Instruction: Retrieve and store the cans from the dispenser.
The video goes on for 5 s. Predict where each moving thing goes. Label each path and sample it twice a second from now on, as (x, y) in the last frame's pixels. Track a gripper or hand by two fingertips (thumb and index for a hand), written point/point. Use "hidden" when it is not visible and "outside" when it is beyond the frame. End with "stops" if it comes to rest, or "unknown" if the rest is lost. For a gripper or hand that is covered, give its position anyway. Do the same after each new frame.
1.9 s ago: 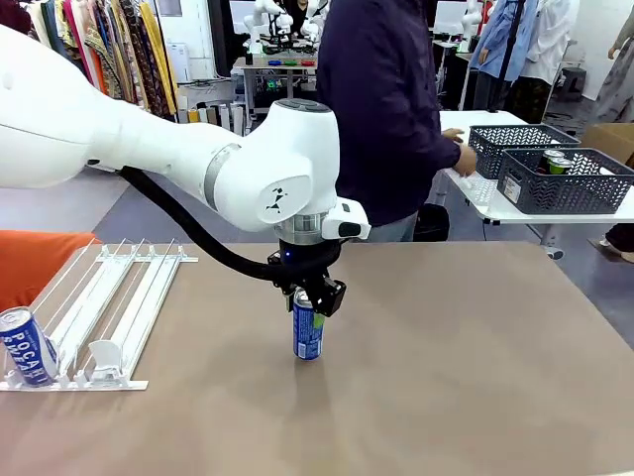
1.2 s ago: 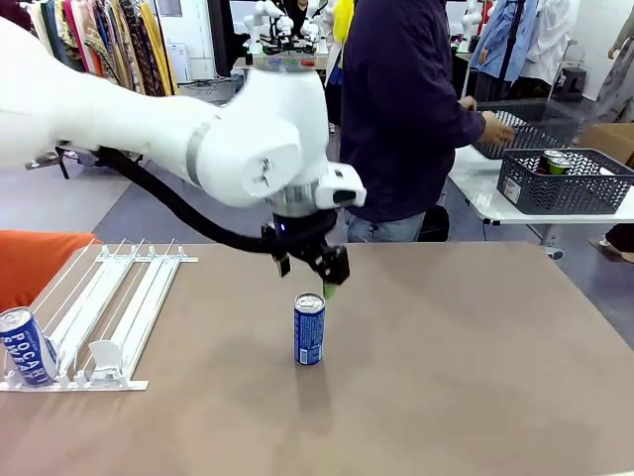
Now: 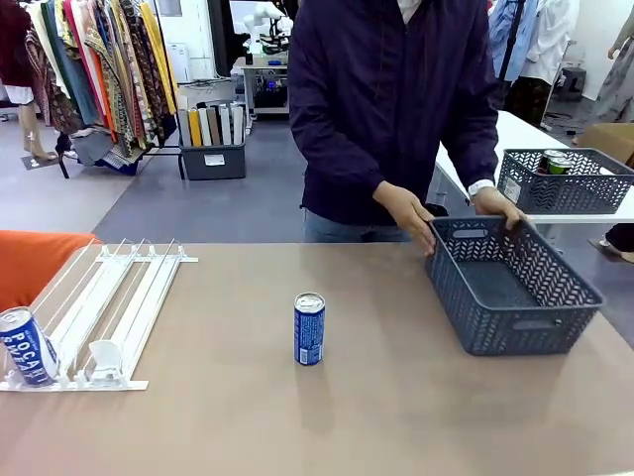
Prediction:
blue Pocari Sweat can: (309, 328) (309, 328) (309, 328) (309, 328) (309, 328) (315, 327) (321, 326) (389, 301) (515, 258) (512, 266) (512, 266)
dark gray plastic basket: (510, 285) (521, 299) stops
hand on the left: (433, 218)/(435, 244) (423, 219)/(425, 252) (287, 245)/(278, 257) (257, 246)/(250, 257) (258, 247)/(251, 258) (290, 271)/(278, 281) (322, 295)/(305, 305) (407, 284)/(393, 297) (535, 239)/(534, 258) (506, 230)/(505, 247) (401, 225)/(398, 238)
hand on the right: (509, 227)/(526, 221) (519, 217)/(549, 236) (384, 242)/(393, 255) (359, 244)/(365, 257) (376, 247)/(382, 260) (396, 245)/(402, 258) (416, 243)/(421, 255) (428, 242)/(433, 254) outside outside outside
robot's left gripper: outside outside outside outside (12, 276)/outside (23, 294)/outside (32, 302)/outside (49, 328)/outside (49, 330)/outside (40, 336)/outside (39, 336)/outside

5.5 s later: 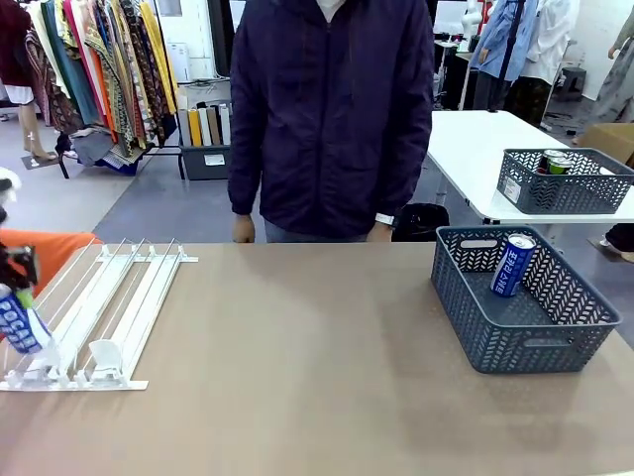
blue Pocari Sweat can: (19, 319) (8, 264) (12, 232) (112, 252) (287, 295) (311, 323) (313, 331) (313, 332) (313, 332) (343, 311) (464, 232)
hand on the left: (253, 239)/(246, 249) (254, 242)/(248, 252) (253, 244)/(246, 255) (249, 245)/(243, 256) outside outside outside outside outside (361, 281)/(328, 302) (469, 206)/(471, 225)
hand on the right: (367, 244)/(372, 257) (364, 244)/(370, 256) (368, 243)/(374, 255) (374, 241)/(380, 253) (380, 242)/(385, 254) (412, 244)/(417, 256) (424, 244)/(430, 256) (427, 245)/(433, 257) (414, 245)/(419, 257) (408, 242)/(413, 253) (407, 240)/(412, 252)
robot's left gripper: (25, 302)/outside outside outside (117, 220)/(78, 228) (308, 291)/(277, 283) (328, 319)/(300, 308) (324, 331)/(297, 320) (328, 324)/(292, 311) (333, 263)/(280, 255) (215, 191)/(170, 220) (53, 159)/(50, 215)

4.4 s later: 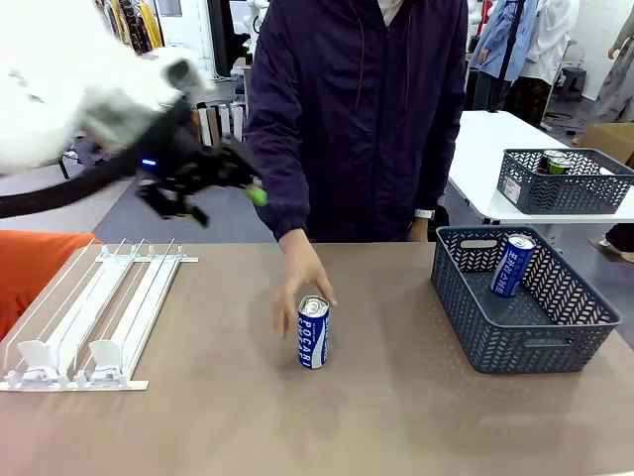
blue Pocari Sweat can: (512, 266) (512, 266) (512, 266) (512, 266) (512, 266) (512, 266) (512, 266) (512, 266) (500, 244) (491, 191) (500, 113)
blue Pocari Sweat can: (313, 332) (462, 224) (474, 264) (474, 264) (474, 264) (474, 264) (474, 264) (474, 264) (464, 243) (467, 193) (497, 119)
dark gray plastic basket: (521, 299) (521, 299) (521, 299) (521, 299) (521, 299) (521, 299) (521, 299) (521, 299) (511, 274) (508, 213) (529, 123)
hand on the left: (335, 302)/(293, 323) (465, 196)/(467, 216) (488, 243)/(487, 262) (411, 245)/(408, 261) (334, 246)/(330, 260) (258, 248)/(251, 260) (326, 236)/(320, 256) (395, 224)/(389, 252) (424, 207)/(425, 238) (450, 172)/(456, 197) (508, 112)/(512, 127)
hand on the right: (408, 242)/(413, 254) (406, 240)/(412, 252) (408, 240)/(414, 252) (400, 241)/(405, 253) (391, 242)/(397, 254) (382, 243)/(388, 255) (445, 238)/(456, 248) (507, 232)/(525, 242) (509, 211)/(529, 216) (482, 167)/(499, 165) (471, 102)/(484, 95)
robot's left gripper: (249, 199)/(200, 221) (83, 166)/(70, 219) (23, 176)/(29, 233) (23, 163)/(28, 222) stops

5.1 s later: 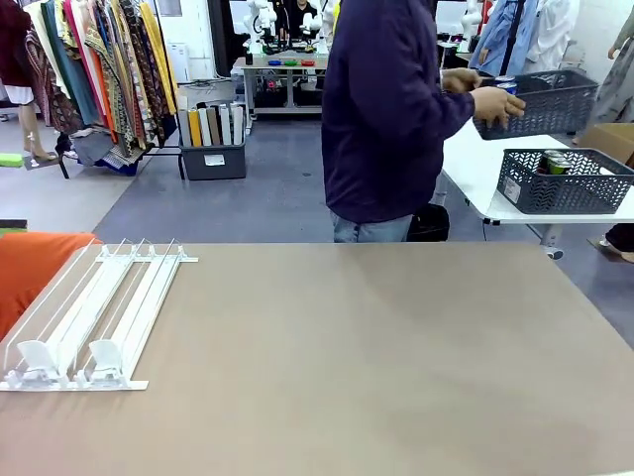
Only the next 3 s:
blue Pocari Sweat can: (501, 97) (501, 117) (501, 136) (500, 148) stops
blue Pocari Sweat can: (503, 104) (504, 124) (504, 143) (504, 155) stops
dark gray plastic basket: (533, 105) (531, 123) (528, 142) (527, 153) stops
hand on the left: (519, 100)/(523, 113) (488, 143)/(487, 158) (457, 186)/(451, 202) (373, 225)/(365, 240) (269, 246)/(261, 257) (259, 248)/(252, 259) (262, 250)/(255, 260)
hand on the right: (469, 89)/(480, 81) (460, 124)/(471, 118) (451, 159)/(462, 155) (430, 205)/(439, 207) (393, 242)/(400, 253) (375, 244)/(381, 256) (379, 243)/(385, 255)

